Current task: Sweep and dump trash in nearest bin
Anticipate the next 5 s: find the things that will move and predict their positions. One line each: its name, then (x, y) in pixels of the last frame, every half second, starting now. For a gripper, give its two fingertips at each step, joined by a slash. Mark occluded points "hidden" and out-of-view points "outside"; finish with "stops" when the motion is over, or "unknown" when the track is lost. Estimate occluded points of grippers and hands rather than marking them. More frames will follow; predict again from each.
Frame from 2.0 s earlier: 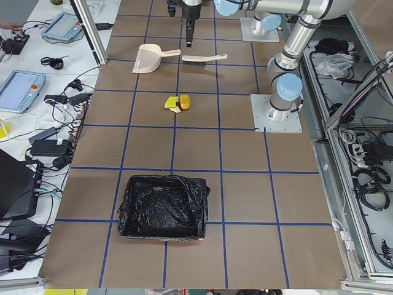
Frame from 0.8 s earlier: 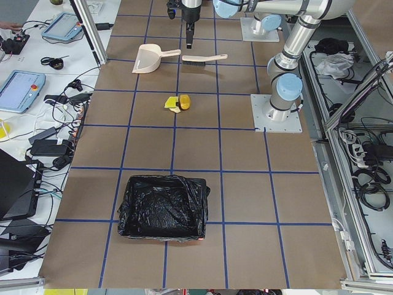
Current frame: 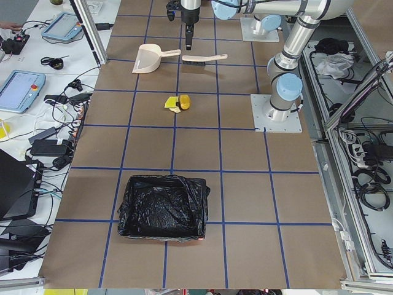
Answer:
beige brush with black bristles: (202, 60) (202, 60) (202, 60) (202, 60) (202, 60) (202, 60) (202, 60) (202, 60) (202, 59) (204, 55) (205, 51)
robot's left gripper: (188, 50)/(189, 37) (188, 51)/(189, 38) (186, 51)/(187, 39) (176, 56)/(178, 43) (162, 57)/(164, 44) (152, 55)/(155, 43) (153, 54)/(157, 43) (159, 55)/(162, 45) (165, 57)/(168, 47) (169, 58)/(171, 48) (171, 57)/(172, 49)
robot's right gripper: outside outside outside (209, 18)/(208, 9) (214, 42)/(212, 33) (220, 56)/(218, 47) (221, 61)/(219, 52) (221, 62)/(220, 55) (221, 62)/(220, 57) (222, 59)/(222, 56) (223, 56)/(224, 53)

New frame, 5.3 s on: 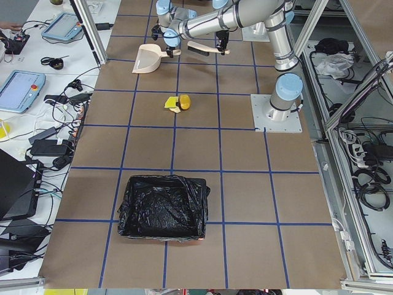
beige dustpan: (151, 58) (148, 57) (146, 56) (145, 61) (146, 72) (148, 83) (159, 95) (169, 108) (175, 118) (174, 124) (174, 128)
beige brush with black bristles: (206, 49) (205, 48) (205, 47) (204, 48) (202, 52) (200, 56) (196, 64) (193, 71) (191, 78) (190, 85) (189, 92)
robot's left gripper: (172, 58)/(174, 50) (173, 57)/(174, 53) (171, 56)/(172, 52) (165, 61)/(167, 57) (165, 74)/(169, 70) (165, 94)/(170, 91) (167, 114)/(174, 112) (172, 129)/(179, 127) (172, 138)/(179, 137) (169, 146)/(175, 145) (170, 147)/(176, 147)
robot's right gripper: (223, 55)/(224, 52) (222, 55)/(224, 52) (222, 54)/(224, 52) (218, 53)/(220, 51) (212, 57)/(214, 55) (207, 68)/(209, 65) (204, 76)/(206, 73) (202, 86)/(204, 83) (205, 88)/(207, 85) (207, 92)/(209, 89) (205, 100)/(207, 97)

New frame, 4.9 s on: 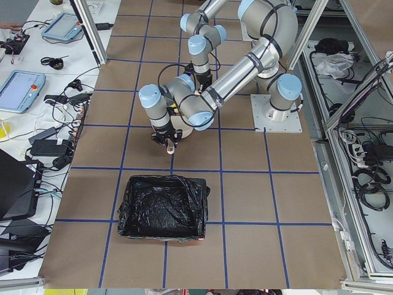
beige dustpan: (174, 128) (174, 128) (174, 127) (171, 126) (169, 125) (166, 128) (164, 139) (161, 152) (161, 173) (162, 200) (160, 221)
beige brush with black bristles: (189, 91) (187, 94) (187, 94) (188, 87) (190, 80) (193, 72) (199, 62) (202, 58) stops
yellow sponge piece: (171, 102) hidden hidden hidden hidden hidden (155, 141) (153, 148) (151, 170) (152, 195) (151, 212)
pale curved bread piece: hidden hidden hidden hidden hidden hidden (158, 147) (156, 156) (154, 178) (154, 206) (153, 225)
robot's left gripper: (169, 147)/(176, 147) (171, 147)/(178, 146) (173, 146)/(179, 145) (173, 146)/(179, 145) (171, 145)/(177, 144) (169, 147)/(176, 146) (173, 161)/(180, 159) (175, 173)/(182, 170) (173, 200)/(181, 197) (176, 236)/(186, 232) (175, 259)/(185, 255)
robot's right gripper: (206, 98)/(208, 95) (204, 104)/(205, 100) (205, 109)/(205, 105) (206, 107)/(205, 104) (208, 88)/(208, 85) (213, 71)/(213, 68) (221, 60)/(221, 57) (221, 59)/(221, 56) stops

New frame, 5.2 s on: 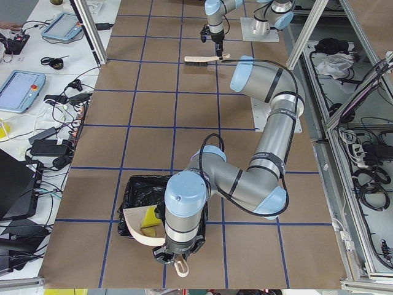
beige dustpan: (160, 227) (156, 231) (152, 234) (143, 212) (135, 190) (126, 168) (121, 141) (116, 114) (114, 88) (121, 70) (128, 51)
yellow sponge piece: (151, 218) hidden hidden hidden hidden (175, 188) stops
pale curved bread piece: (153, 232) hidden hidden hidden hidden (168, 194) stops
robot's left gripper: (173, 264)/(183, 260) (164, 269)/(175, 266) (158, 262)/(169, 259) (155, 253)/(167, 251) (145, 222)/(157, 221) (138, 188)/(148, 186) (133, 146)/(142, 144) (136, 114)/(142, 111) (137, 98)/(142, 93) (144, 72)/(146, 68) (154, 47)/(154, 42)
robot's right gripper: (221, 59)/(221, 52) (211, 48)/(212, 39) (203, 24)/(206, 14) outside outside outside stops

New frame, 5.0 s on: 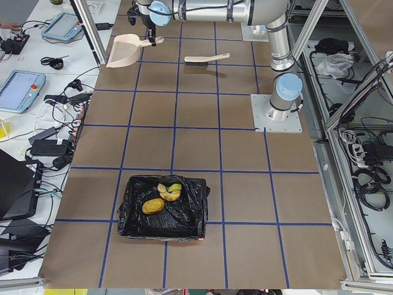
beige dustpan: (128, 50) (138, 51) (147, 52) (154, 53) (152, 54) (152, 56) (152, 57) stops
robot's left gripper: (154, 46)/(155, 42) (159, 41)/(160, 37) (168, 46)/(169, 41) (175, 51)/(176, 47) (173, 52)/(173, 48) (172, 54)/(173, 50) (173, 55)/(173, 51) (174, 54)/(174, 50) (173, 55)/(174, 45) (172, 51)/(173, 39) (169, 52)/(170, 41)

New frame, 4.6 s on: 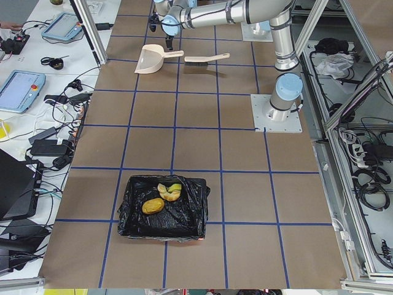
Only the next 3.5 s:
robot's left gripper: (171, 50)/(172, 38) (169, 54)/(170, 43) (170, 55)/(170, 44) (179, 50)/(181, 39) (191, 46)/(194, 35) (191, 49)/(193, 36) (191, 49)/(193, 36) (189, 52)/(191, 39)

